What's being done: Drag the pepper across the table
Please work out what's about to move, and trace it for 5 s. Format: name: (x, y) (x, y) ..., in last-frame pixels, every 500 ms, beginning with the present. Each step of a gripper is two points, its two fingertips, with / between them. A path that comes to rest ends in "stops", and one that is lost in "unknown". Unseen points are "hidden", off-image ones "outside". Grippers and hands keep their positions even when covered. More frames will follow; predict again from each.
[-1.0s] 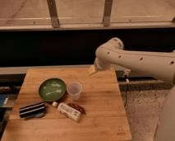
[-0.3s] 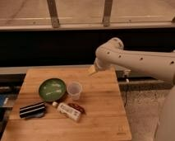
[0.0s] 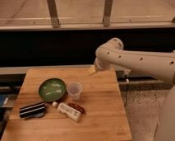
robot's right gripper: (89, 75)/(106, 70) (89, 75)/(106, 70) (89, 75)/(106, 70) (89, 74)/(106, 69) (87, 77)/(103, 69) (91, 82)/(107, 75) (90, 88)/(105, 81) (87, 90)/(101, 82) (83, 99)/(96, 90) (80, 104)/(94, 97) (77, 107)/(91, 101)

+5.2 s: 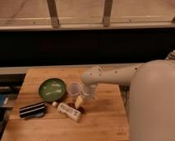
dark red pepper: (77, 108) (77, 108) (77, 108) (77, 108) (77, 108) (80, 106) (83, 106) (88, 105) (93, 101) (98, 98) (103, 96)
robot's right gripper: (77, 108)/(91, 101) (76, 108)/(91, 100) (76, 109)/(90, 102) (75, 110)/(89, 103) (76, 111)/(85, 106) (80, 109)/(81, 108) (85, 108)/(86, 108) (89, 107)/(90, 107) (93, 104)/(94, 103) (100, 100)/(100, 100) (105, 99)/(106, 99)

